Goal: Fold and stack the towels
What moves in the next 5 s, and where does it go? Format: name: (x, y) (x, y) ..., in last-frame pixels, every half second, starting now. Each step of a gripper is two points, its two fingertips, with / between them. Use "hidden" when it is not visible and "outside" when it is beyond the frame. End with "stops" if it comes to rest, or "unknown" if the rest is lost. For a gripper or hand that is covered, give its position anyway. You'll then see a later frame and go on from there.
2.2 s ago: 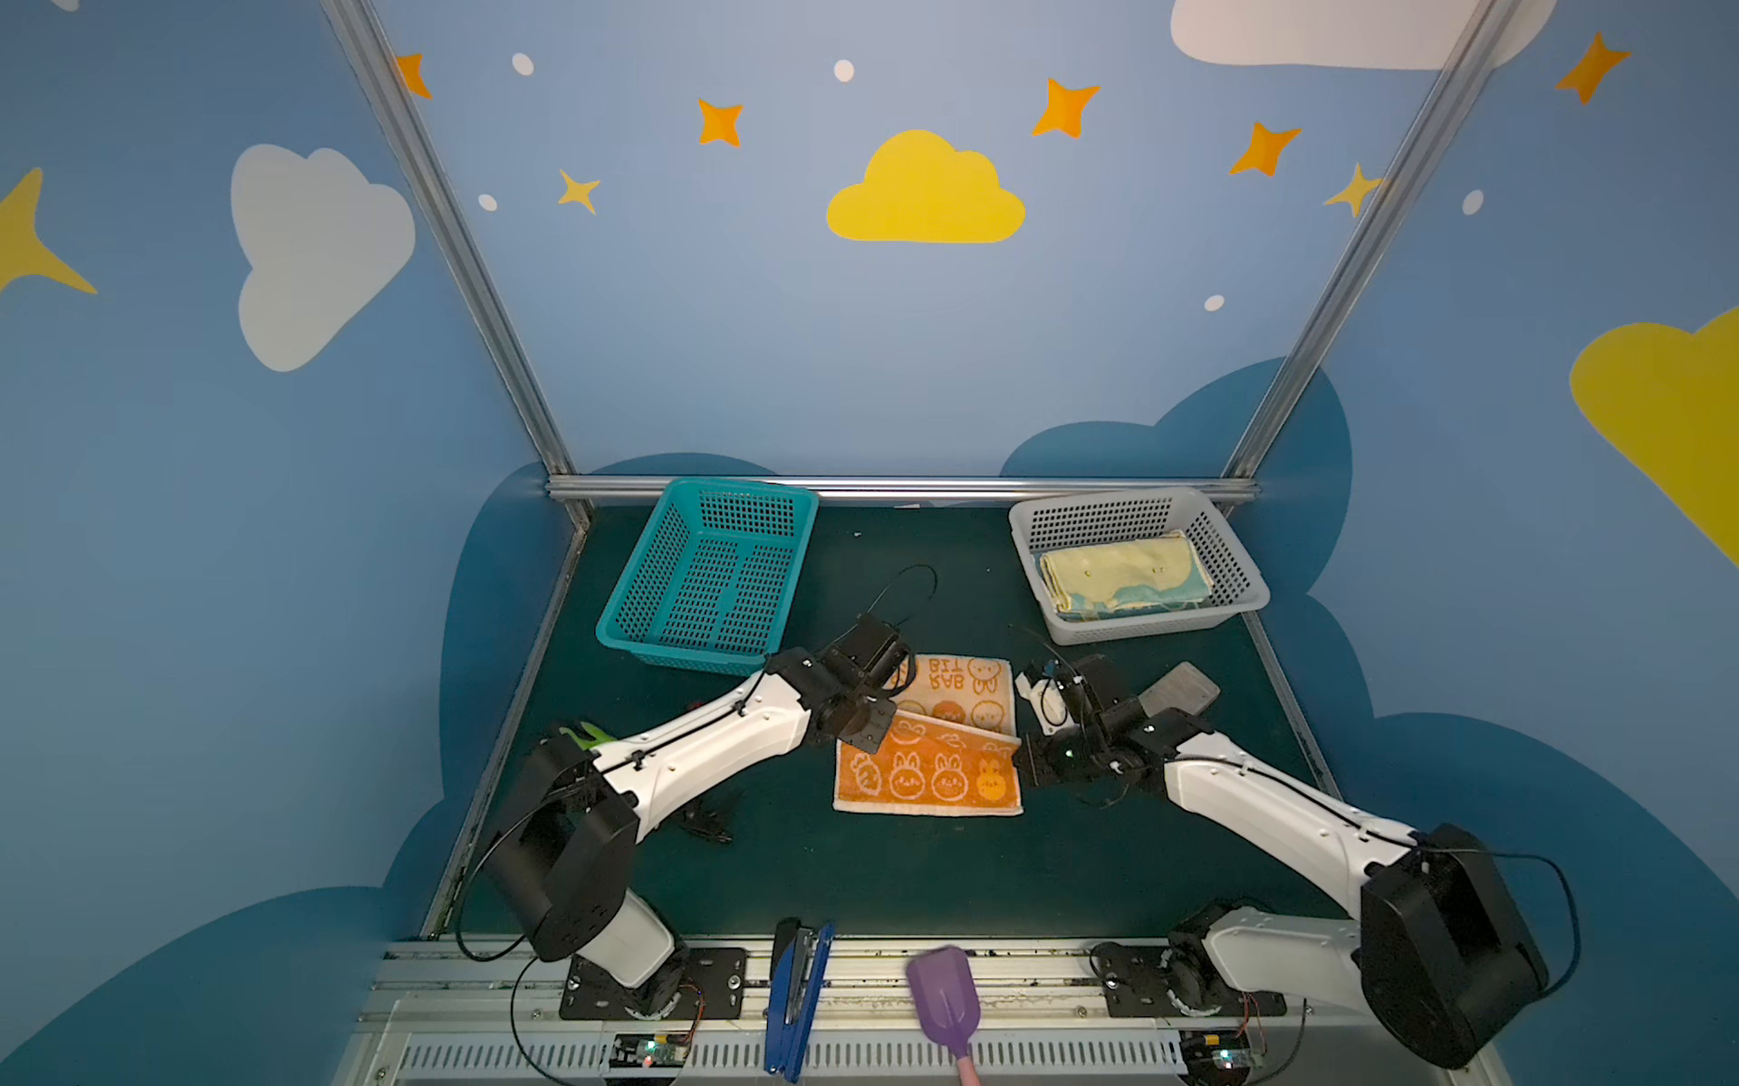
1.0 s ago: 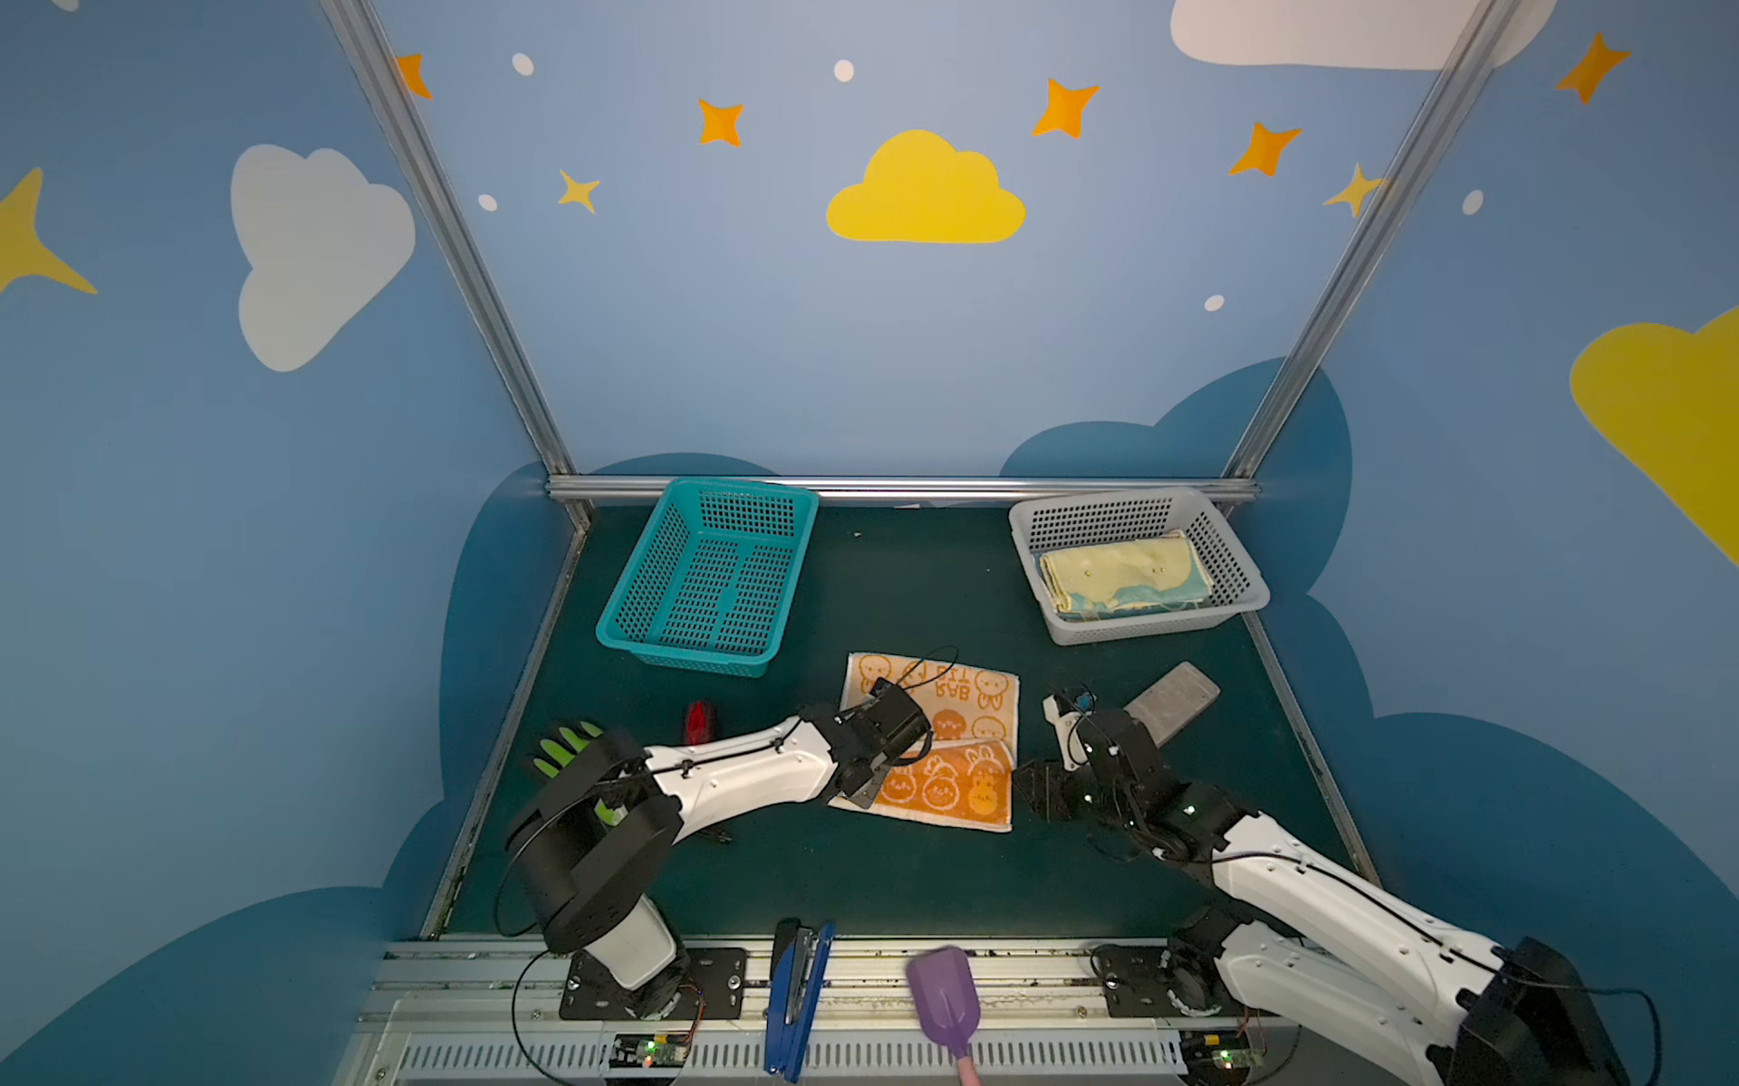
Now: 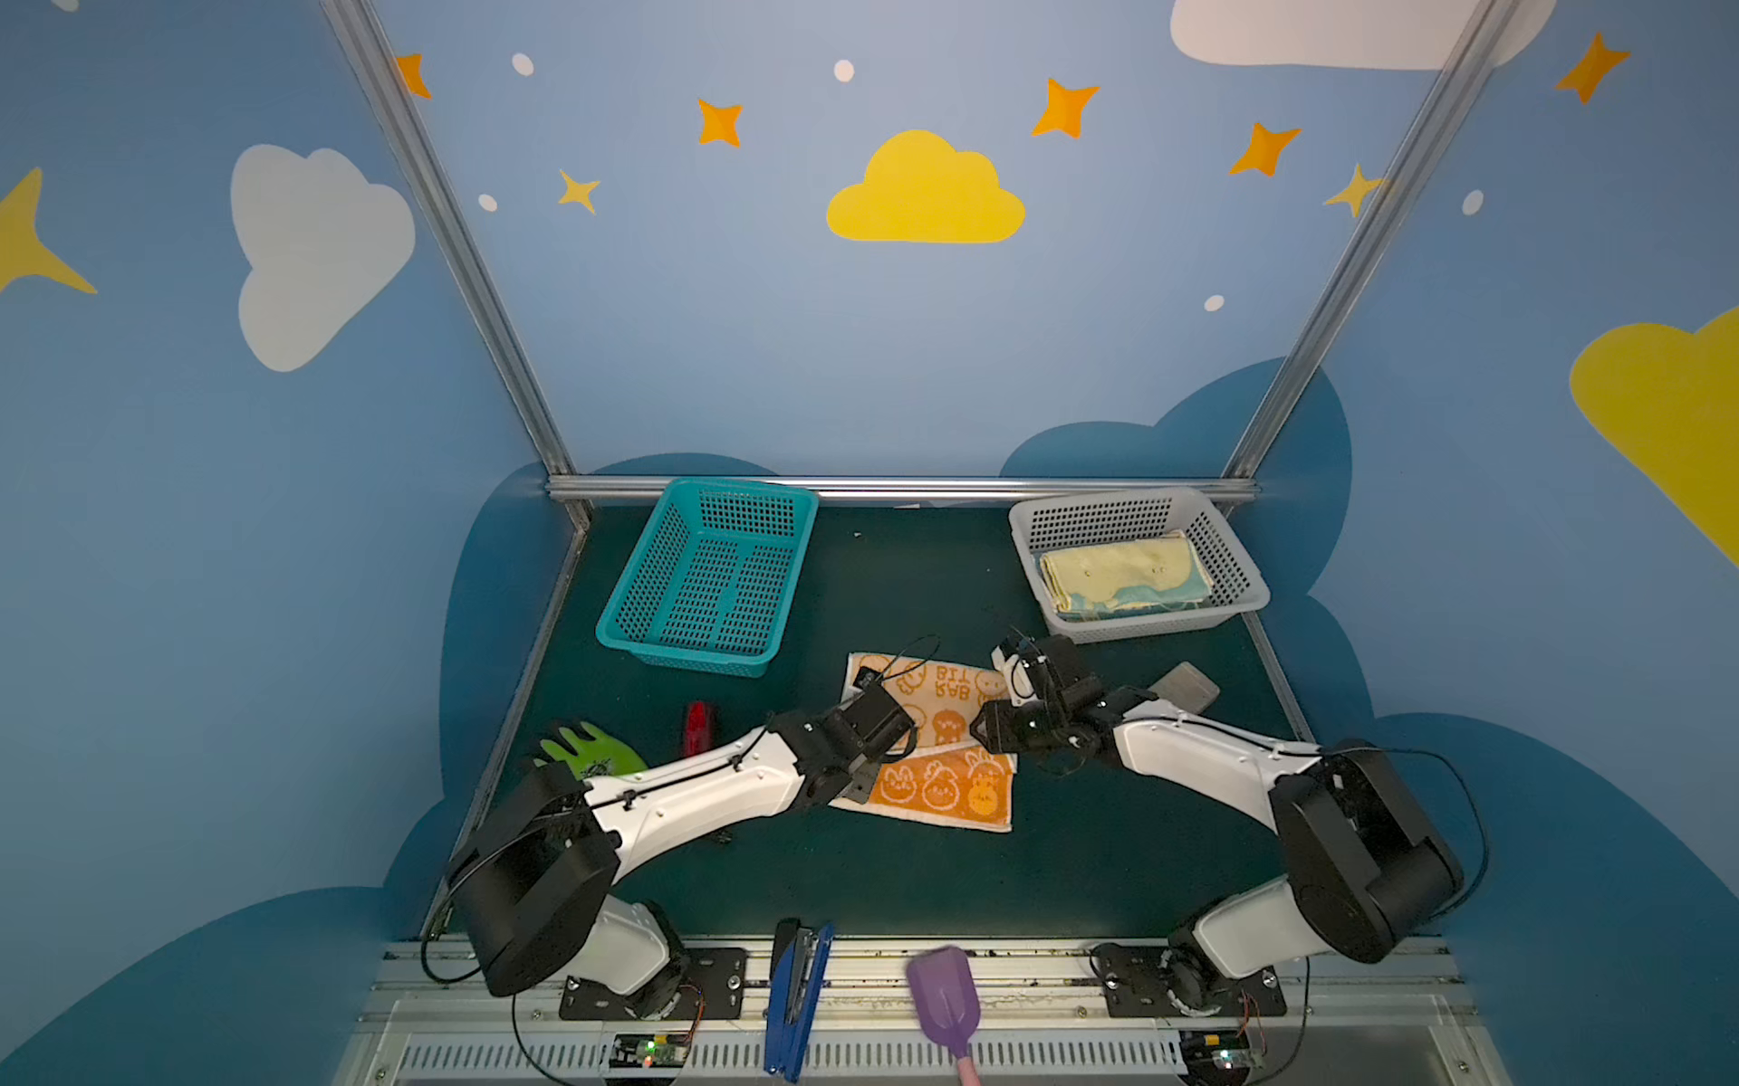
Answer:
robot's left gripper: (827, 746)/(863, 765) (820, 738)/(859, 756) (828, 740)/(867, 758) (854, 750)/(891, 767) (855, 757)/(892, 774) (846, 768)/(884, 785) (834, 793)/(872, 811) (846, 751)/(891, 775) (842, 646)/(882, 664) (847, 647)/(879, 662) (839, 652)/(867, 663)
robot's right gripper: (974, 729)/(1000, 727) (972, 760)/(998, 757) (987, 776)/(1012, 773) (987, 761)/(1013, 760) (976, 767)/(999, 764) (966, 793)/(986, 786) (982, 810)/(1003, 803) (1008, 754)/(1034, 748) (1016, 716)/(1042, 711) (1010, 687)/(1029, 682) (985, 681)/(1004, 672)

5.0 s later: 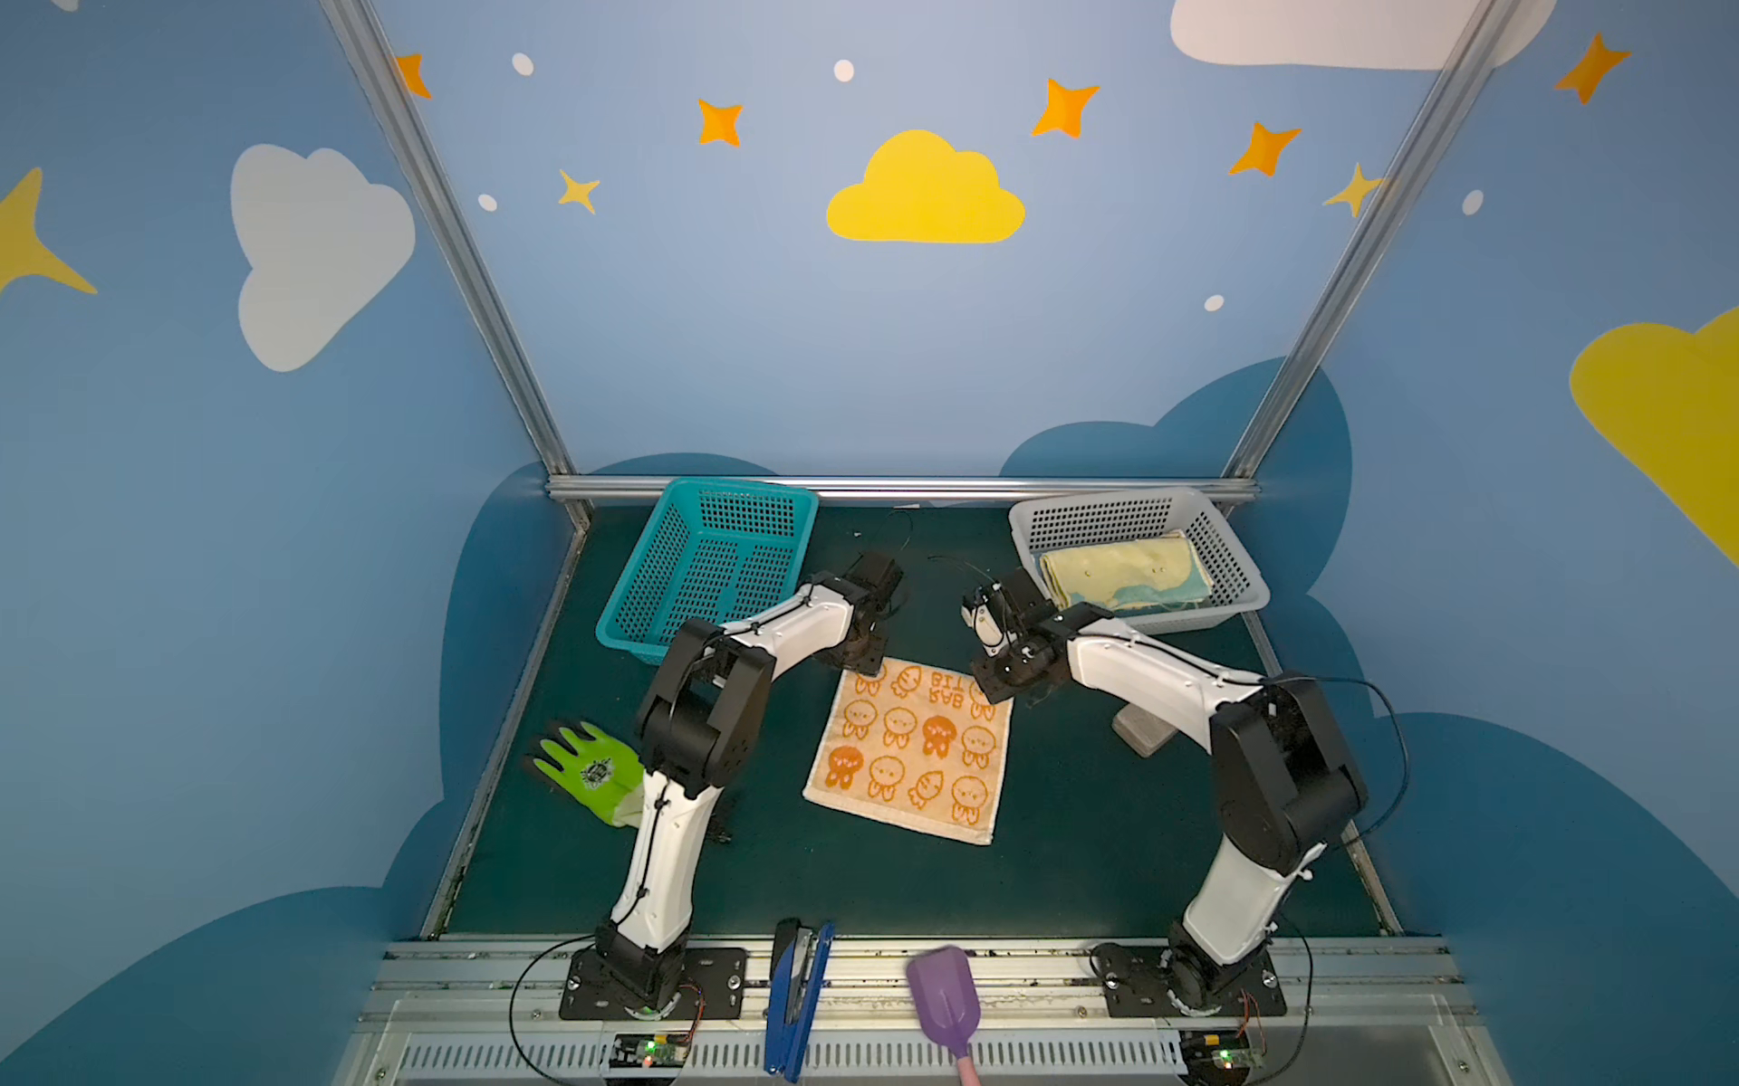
robot's left gripper: (839, 652)/(867, 663) (829, 657)/(858, 666) (825, 658)/(860, 670) (825, 658)/(862, 671) (841, 665)/(862, 672) (857, 666)/(857, 666) (845, 629)/(845, 629) (845, 652)/(845, 652) (843, 681)/(843, 681) (848, 726)/(848, 726) (829, 752)/(855, 763)
robot's right gripper: (985, 681)/(1004, 672) (992, 668)/(1009, 659) (988, 683)/(1005, 675) (987, 692)/(996, 688) (991, 690)/(992, 689) (990, 682)/(990, 682) (992, 632)/(992, 632) (998, 661)/(998, 661) (997, 711)/(997, 711) (1004, 742)/(1004, 742) (996, 770)/(1014, 765)

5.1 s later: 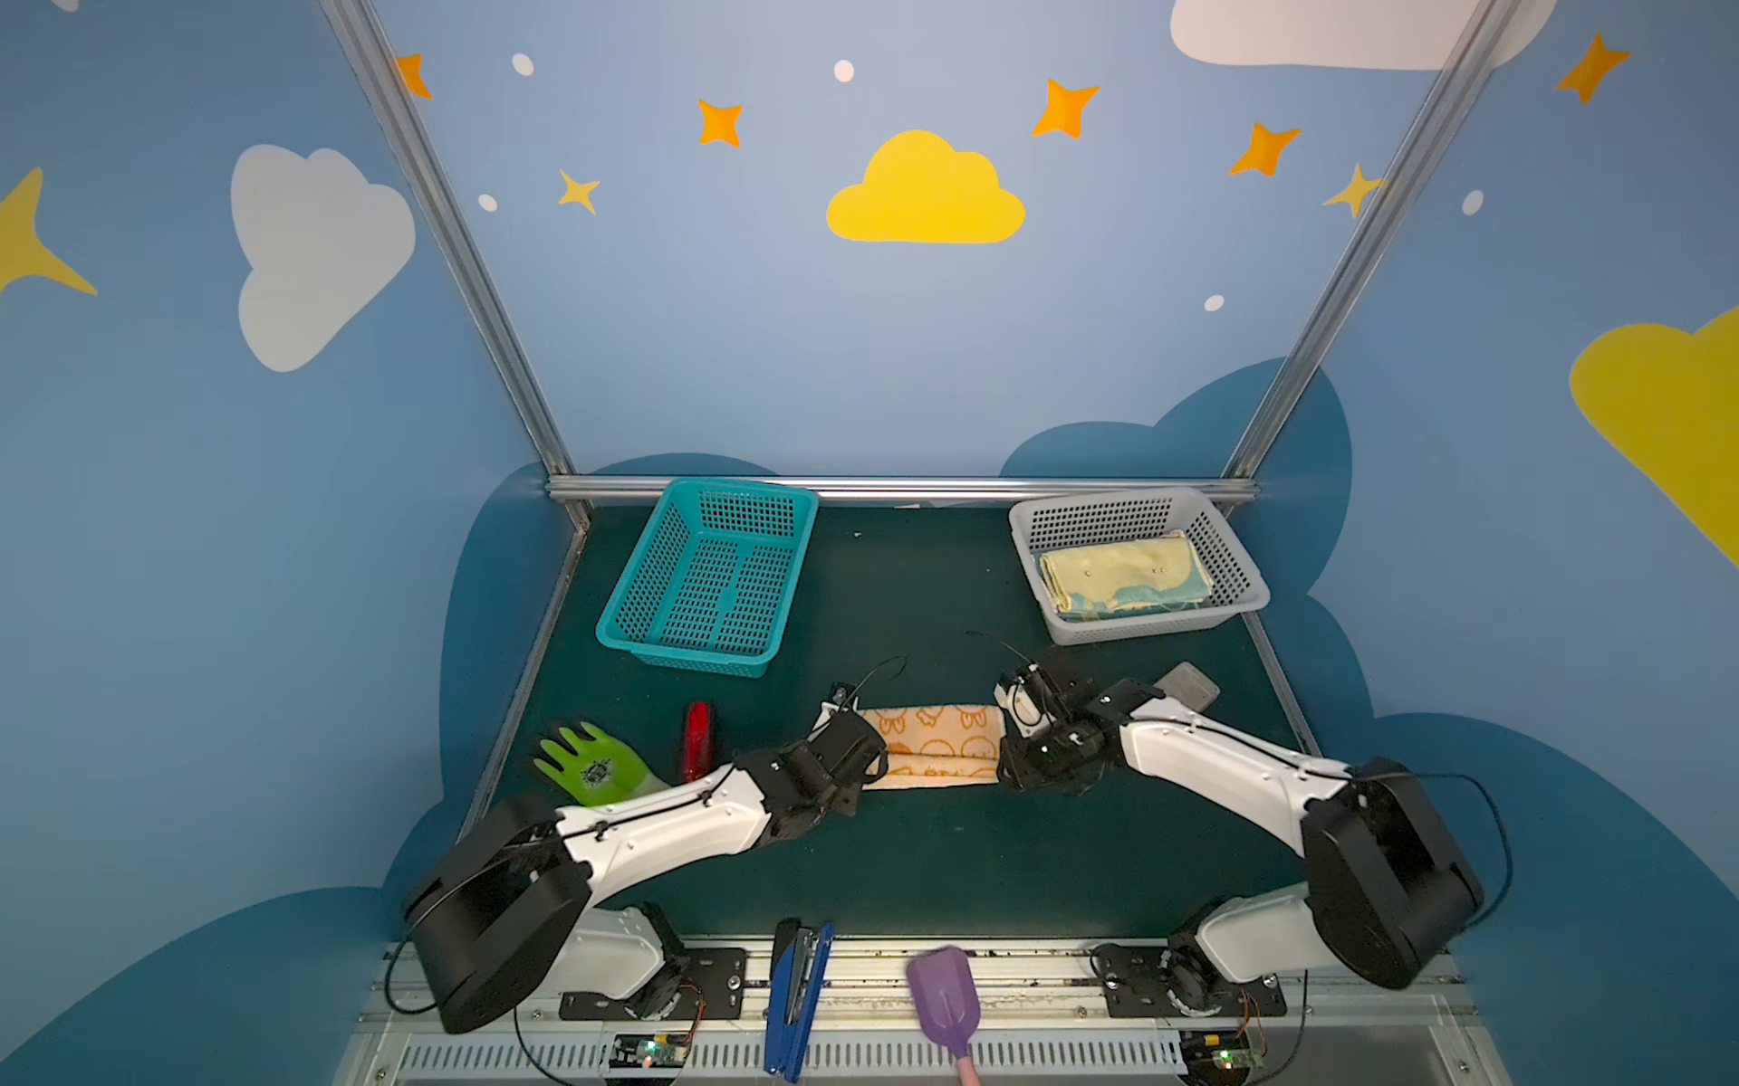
orange patterned towel: (916, 747) (918, 752) (921, 752) (923, 751) (923, 747) (928, 729) (965, 659) (1019, 602) (1075, 559) (1120, 569) (1122, 572)
robot's left gripper: (822, 755)/(854, 768) (806, 746)/(850, 759) (832, 752)/(873, 766) (831, 756)/(871, 767) (833, 752)/(873, 762) (822, 748)/(882, 762) (807, 734)/(871, 746) (801, 735)/(864, 747) (791, 725)/(856, 736) (777, 726)/(844, 736) (769, 721)/(836, 729)
robot's right gripper: (1001, 774)/(1021, 769) (1001, 759)/(1027, 756) (986, 733)/(1029, 739) (972, 733)/(1005, 741) (957, 728)/(965, 730) (961, 706)/(961, 706) (997, 613)/(998, 613) (1043, 552)/(1044, 552) (1121, 532)/(1122, 532) (1159, 535)/(1160, 535) (1132, 537)/(1183, 533)

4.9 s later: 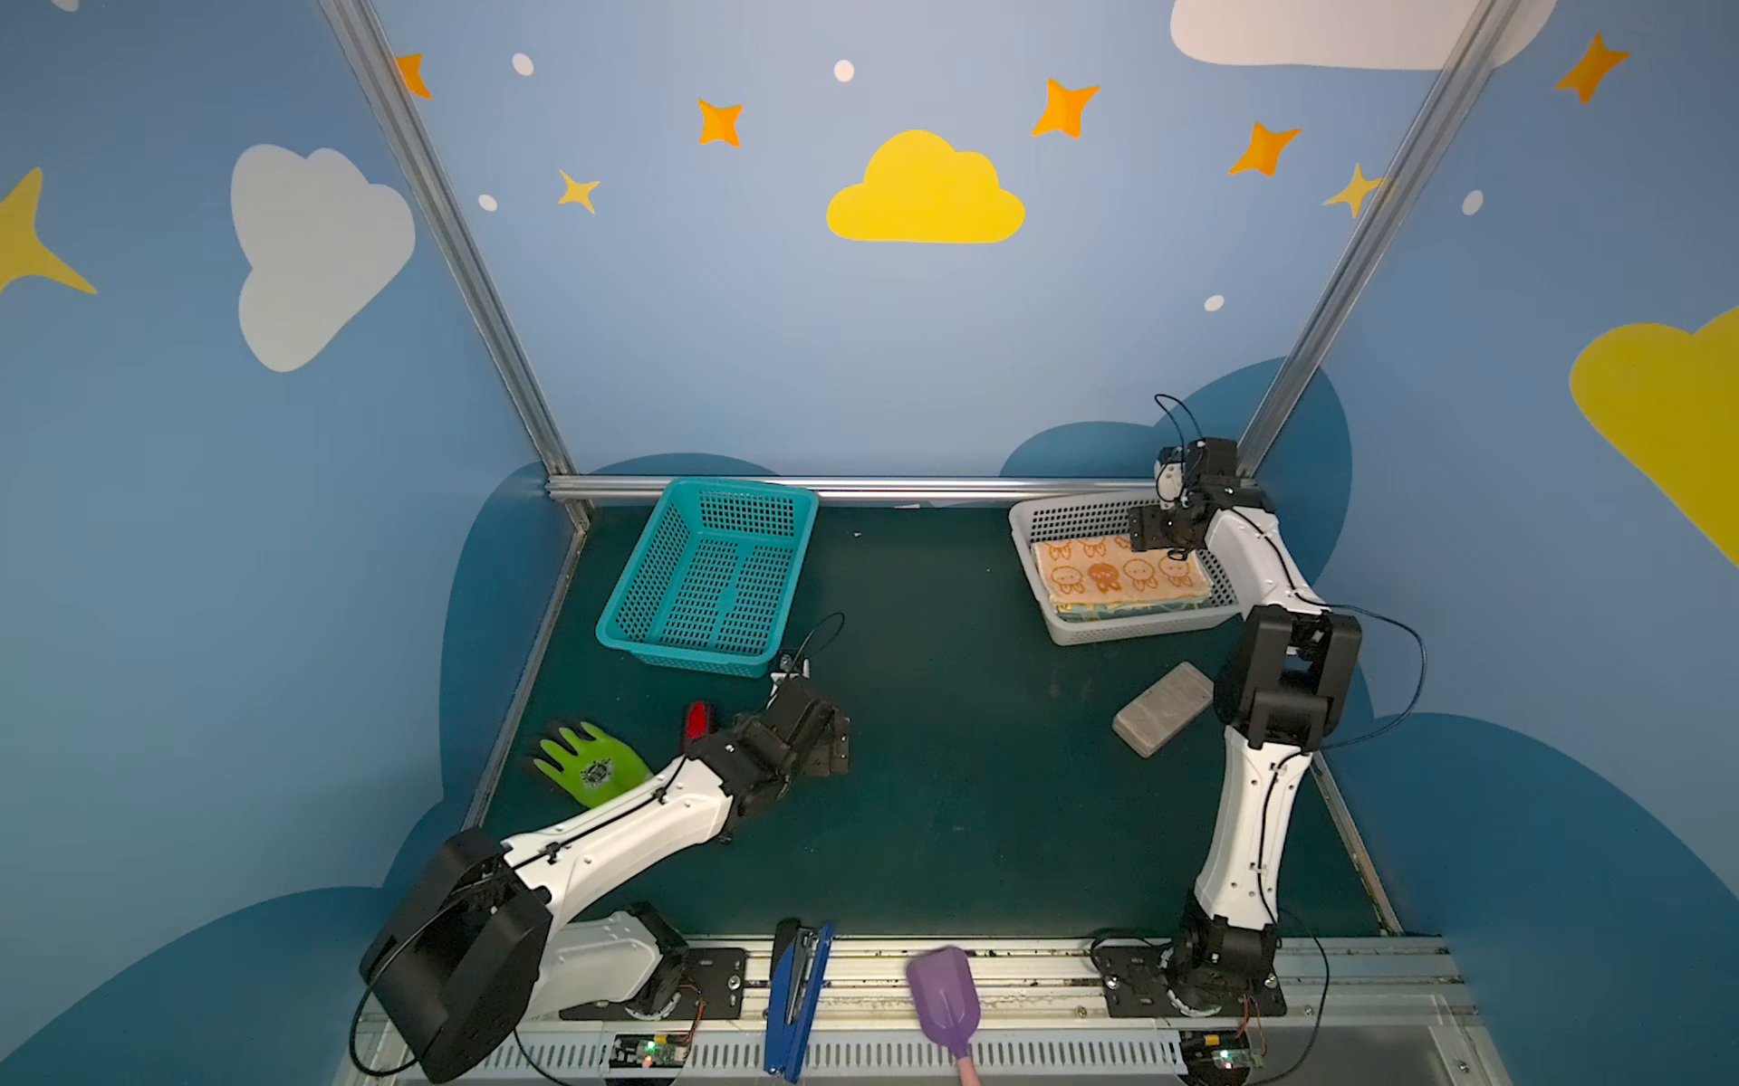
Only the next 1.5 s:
robot's left gripper: (774, 723)/(841, 732) (714, 686)/(783, 686) (652, 664)/(720, 656) (657, 663)/(723, 657)
robot's right gripper: (1135, 532)/(1187, 528) (1103, 557)/(1158, 552) (1094, 672)/(1149, 671) (1090, 661)/(1144, 658)

